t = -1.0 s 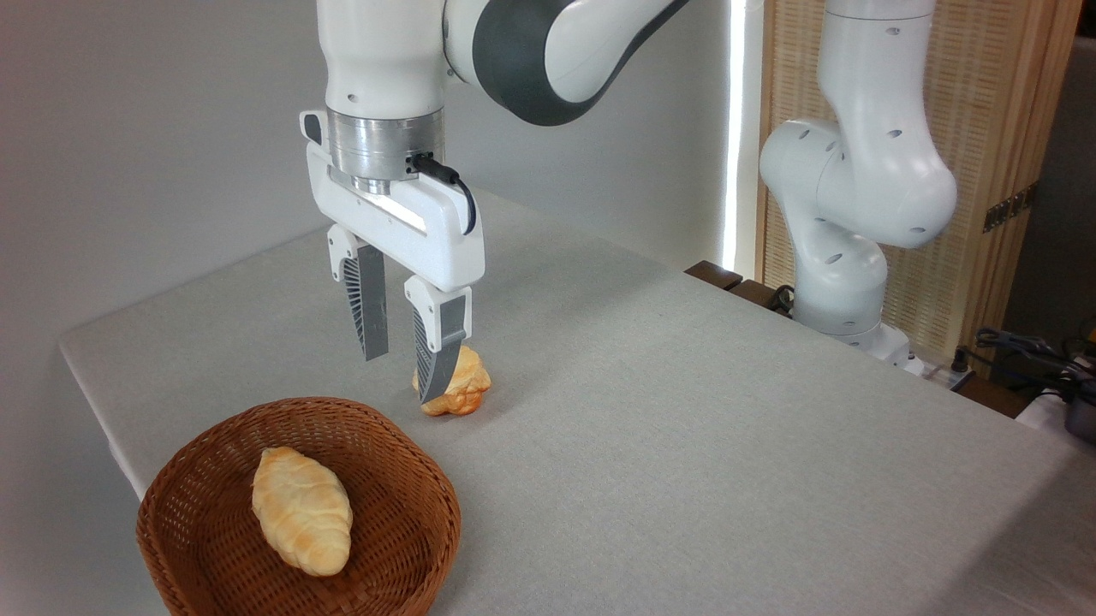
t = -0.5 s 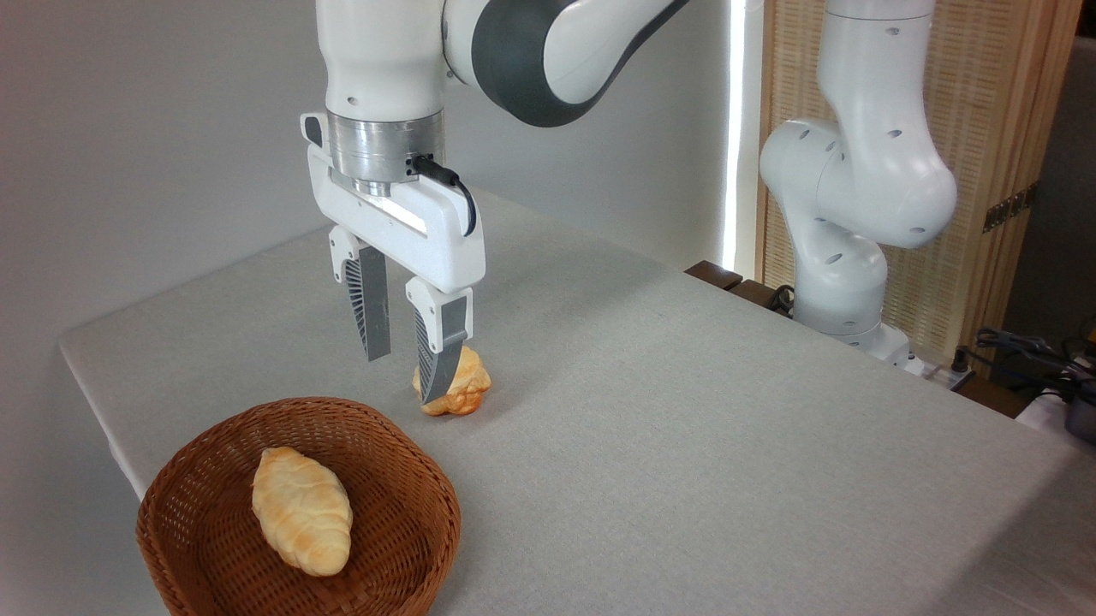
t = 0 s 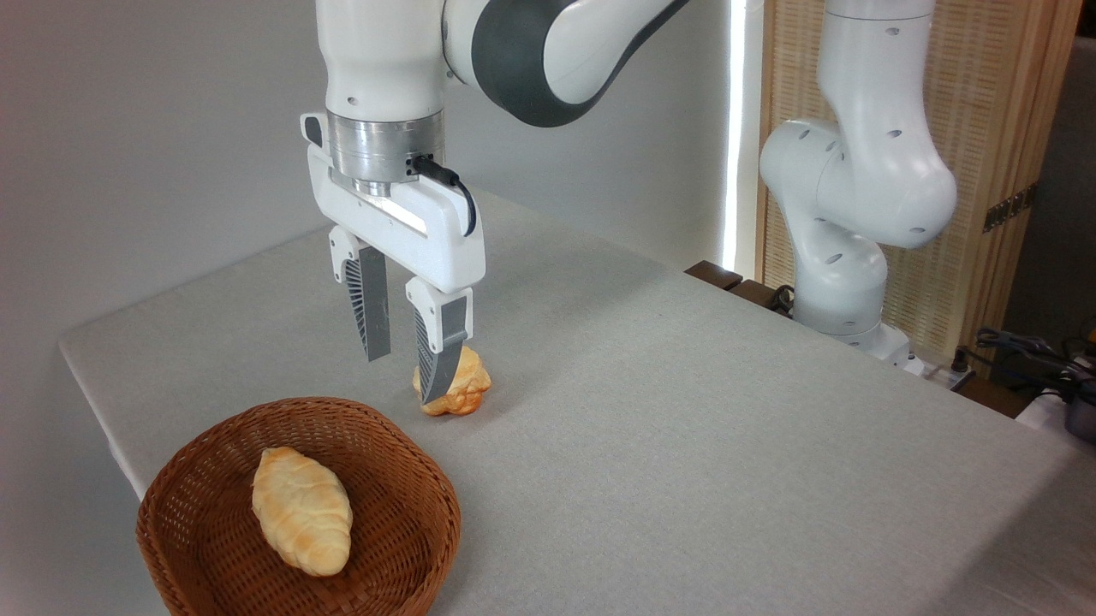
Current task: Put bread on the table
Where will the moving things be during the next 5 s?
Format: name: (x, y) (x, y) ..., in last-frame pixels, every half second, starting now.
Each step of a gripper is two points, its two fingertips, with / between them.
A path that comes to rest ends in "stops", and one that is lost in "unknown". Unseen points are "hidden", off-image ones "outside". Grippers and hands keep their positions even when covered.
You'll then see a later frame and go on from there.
golden croissant: (301, 510) (301, 510) (301, 510) (301, 510) (301, 510) (300, 510) (293, 512) (292, 500) (304, 463) (405, 424) (504, 411)
robot gripper: (378, 358)/(433, 399) (384, 359)/(438, 400) (367, 373)/(428, 412) (267, 443)/(361, 460) (254, 469)/(346, 486) (241, 484)/(336, 496) (247, 486)/(324, 497) (268, 472)/(317, 480) (288, 432)/(332, 439) (403, 386)/(432, 398) (485, 363)/(515, 387)

